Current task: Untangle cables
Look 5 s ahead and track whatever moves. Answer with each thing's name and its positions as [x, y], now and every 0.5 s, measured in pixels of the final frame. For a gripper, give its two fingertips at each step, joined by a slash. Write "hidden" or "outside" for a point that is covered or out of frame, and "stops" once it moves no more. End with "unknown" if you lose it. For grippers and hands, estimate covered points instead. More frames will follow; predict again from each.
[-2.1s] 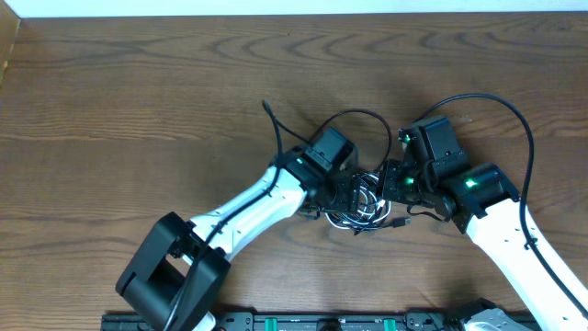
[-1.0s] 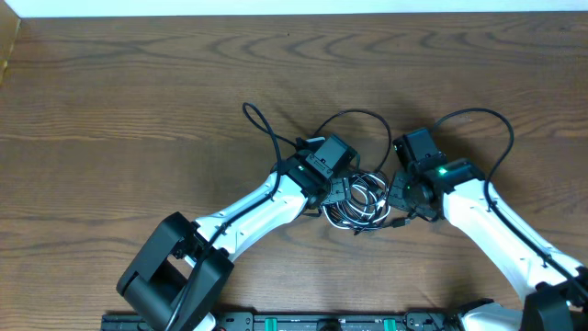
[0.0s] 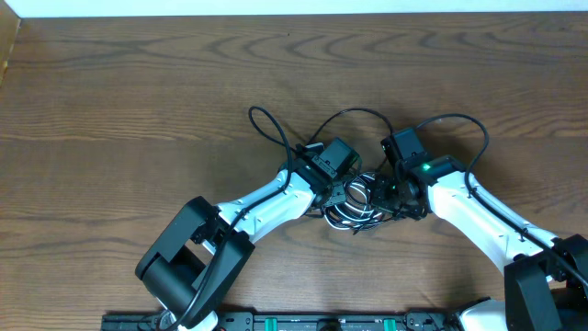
left gripper: [348, 193]/[345, 200] [349, 194]/[346, 200] [349, 194]/[346, 200] [349, 194]/[346, 200] [349, 194]/[346, 200] [349, 194]/[346, 200] [349, 194]/[346, 200] [349, 194]/[346, 200] [349, 194]/[346, 200] [352, 187]/[349, 199] [346, 181]/[354, 196]
right gripper: [371, 186]/[370, 202] [376, 187]/[374, 202] [381, 188]/[379, 201] [391, 188]/[390, 200] [390, 186]/[389, 198] [387, 186]/[384, 198] [383, 186]/[380, 198] [383, 192]/[381, 203] [386, 202]/[385, 212] [378, 201]/[378, 208] [375, 193]/[376, 199]

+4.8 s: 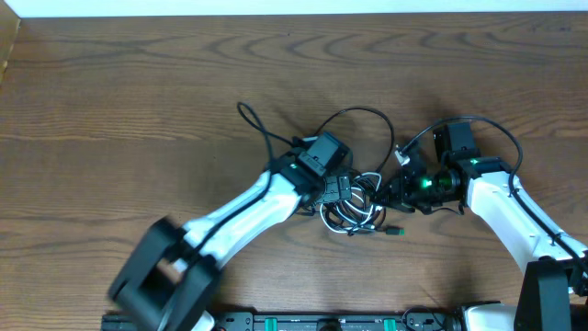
black cable: [351, 185] [349, 179] [348, 176] [348, 175] [348, 173] [348, 172] [348, 172] [348, 171] [350, 172] [353, 177] [344, 172]
white cable: [353, 203] [354, 197] [355, 193] [355, 191] [356, 189] [356, 189] [356, 188] [354, 188] [358, 187] [360, 187] [346, 182]
left gripper: [354, 180]/[352, 198] [335, 181]/[356, 193] [329, 180]/[362, 188] [337, 177]/[368, 185] [343, 175]/[370, 182] [350, 173]/[373, 180] [356, 173]/[372, 179] [358, 173]/[369, 178] [357, 173]/[366, 176] [349, 170]/[357, 172] [336, 162]/[344, 163]
right gripper: [373, 196]/[374, 202] [379, 188]/[380, 194] [383, 183]/[384, 188] [386, 179]/[387, 185] [388, 176]/[389, 181] [390, 176]/[391, 181] [390, 176]/[391, 181] [391, 176]/[392, 182] [391, 176]/[392, 182] [388, 181]/[389, 187] [373, 184]/[374, 192]

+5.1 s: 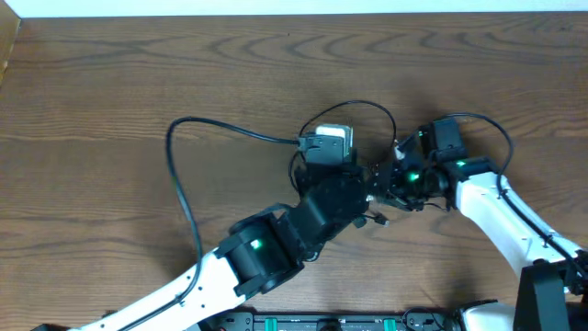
black cable: [342, 171] [337, 173] [334, 180] [371, 168] stops
white cable: [343, 181] [328, 175] [329, 191] [385, 171] stops
left gripper: [334, 160]/[342, 161] [329, 141]/[337, 144] [283, 138]/[294, 142] [273, 136]/[284, 138] [285, 155]/[310, 157] [289, 161]/[324, 165] [288, 163]/[323, 165] stops
right gripper: [369, 184]/[370, 193] [350, 173]/[352, 188] [356, 177]/[356, 194] [420, 171]/[422, 181] [408, 163]/[410, 179] [406, 166]/[407, 185] [396, 183]/[396, 199] [401, 186]/[401, 202] [403, 188]/[403, 202] [400, 194]/[400, 201] [398, 188]/[398, 195]

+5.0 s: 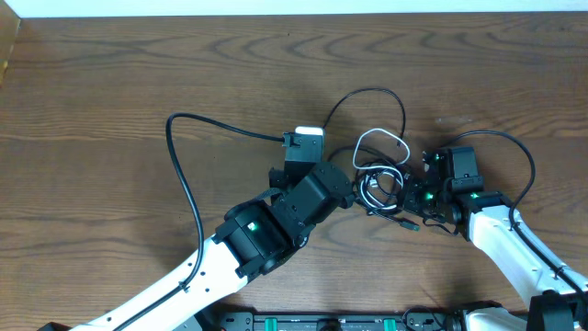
black cable: [369, 165] [367, 162] [367, 161] [367, 160] [367, 160] [367, 160] [367, 160] [367, 160] [367, 160] [367, 162] [338, 170]
white cable: [380, 172] [382, 165] [388, 169] [394, 173] [395, 175] [394, 176] [394, 176] [394, 176] [392, 175] [390, 172] [350, 180]
left gripper: [285, 165]/[322, 167] [278, 159]/[335, 163] [312, 164]/[360, 176] [345, 170]/[384, 189] [362, 171]/[396, 192] [364, 170]/[395, 189] [368, 172]/[396, 188] [374, 174]/[393, 185] [380, 175]/[387, 179] [373, 166]/[381, 170] [331, 158]/[338, 161]
right gripper: [398, 188]/[398, 195] [390, 174]/[390, 179] [394, 171]/[394, 177] [397, 169]/[397, 175] [405, 170]/[406, 179] [440, 171]/[443, 179] [468, 189]/[471, 195] [474, 195]/[476, 202] [471, 199]/[474, 205] [465, 210]/[468, 216] [427, 211]/[429, 217]

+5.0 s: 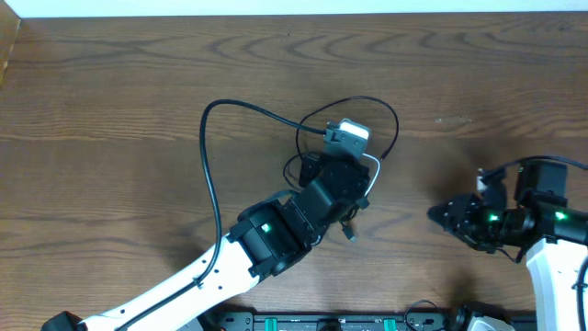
black cable: [338, 170] [333, 176] [333, 176] [333, 176] [333, 176] [333, 175] [335, 173] [352, 165] [365, 160] stops
white cable: [350, 180] [343, 175] [342, 175] [337, 169] [333, 163] [339, 158] [351, 136] [375, 126] [377, 129] [379, 127] [380, 118]
left gripper: [331, 158]/[338, 161] [323, 153]/[331, 154] [322, 153]/[329, 154] [316, 153]/[323, 154] [309, 153]/[316, 155] [307, 154]/[314, 156] [304, 158]/[311, 160] stops
right gripper: [427, 211]/[429, 217] [378, 214]/[379, 220] [350, 197]/[350, 205] [350, 180]/[348, 198] [350, 168]/[347, 186] [357, 154]/[355, 161] [380, 114]/[378, 120] [425, 101]/[422, 105] [420, 109]/[416, 114] [426, 109]/[422, 114] [430, 97]/[426, 102]

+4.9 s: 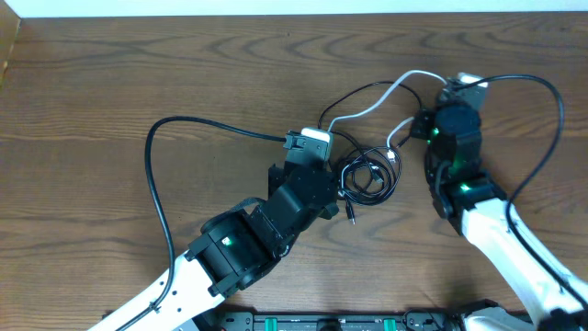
black cable: [367, 159] [367, 159] [362, 160] [349, 164] [346, 165] [357, 160] [368, 156] [394, 151] [430, 148] stops
white cable: [380, 120] [376, 111] [347, 124] [298, 156] [281, 168] [273, 172] [265, 177] [241, 174] [203, 180] [289, 163] [257, 170]
left gripper: [301, 161]/[309, 163] [301, 161]/[309, 163] [283, 165]/[290, 166] [244, 173]/[252, 172] [223, 178]/[230, 176] [208, 183]/[216, 181] [194, 188]/[201, 185] [191, 187]/[199, 184] [218, 176]/[226, 173] [260, 160]/[267, 157] [239, 161]/[252, 156]
right gripper: [431, 100]/[427, 105] [425, 85]/[420, 89] [391, 90]/[387, 102] [350, 134]/[347, 155] [354, 166]/[355, 186] [355, 169]/[356, 183] [356, 171]/[357, 181] [379, 172]/[379, 178] [423, 169]/[422, 176] stops

